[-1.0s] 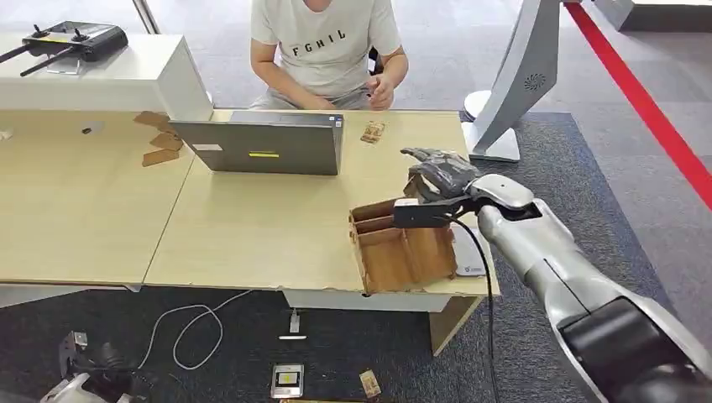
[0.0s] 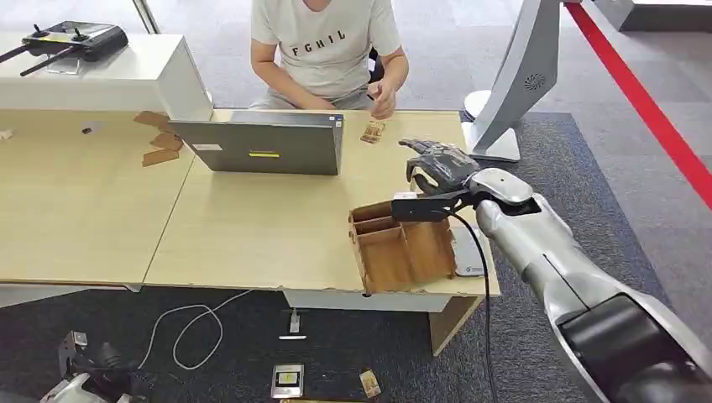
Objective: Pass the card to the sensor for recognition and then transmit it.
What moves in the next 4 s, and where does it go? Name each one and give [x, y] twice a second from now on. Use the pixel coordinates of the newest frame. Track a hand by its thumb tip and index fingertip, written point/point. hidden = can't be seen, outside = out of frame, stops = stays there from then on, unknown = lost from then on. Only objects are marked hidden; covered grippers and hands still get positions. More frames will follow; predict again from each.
right robot hand: [408, 178]/[399, 141] [404, 148]/[394, 108] [399, 118]/[388, 74] [415, 109]/[404, 67] [445, 115]/[435, 79] [475, 120]/[465, 90] [530, 133]/[520, 106] [599, 171]/[585, 148] [649, 259]/[636, 237]
left robot hand: [120, 363]/[107, 344] [122, 365]/[110, 346] [125, 368]/[113, 349] [134, 366]/[123, 347] [147, 363]/[137, 342] [159, 360]/[151, 338] [160, 363]/[153, 341] [149, 373]/[141, 353] [133, 389]/[125, 371]
human hand on the left: [330, 106]/[338, 111] [329, 105]/[337, 111] [329, 105]/[336, 110] [328, 105]/[336, 110] [328, 105]/[336, 110] [328, 105]/[336, 110] [324, 97]/[329, 103] [301, 81]/[301, 91] [298, 93]/[297, 105]
human hand on the right: [370, 93]/[373, 111] [376, 96]/[383, 115] [381, 98]/[394, 119] [379, 103]/[395, 122] [372, 109]/[389, 125] [365, 115]/[383, 128] [364, 128]/[368, 138] [364, 126]/[371, 135] [370, 122]/[376, 132]

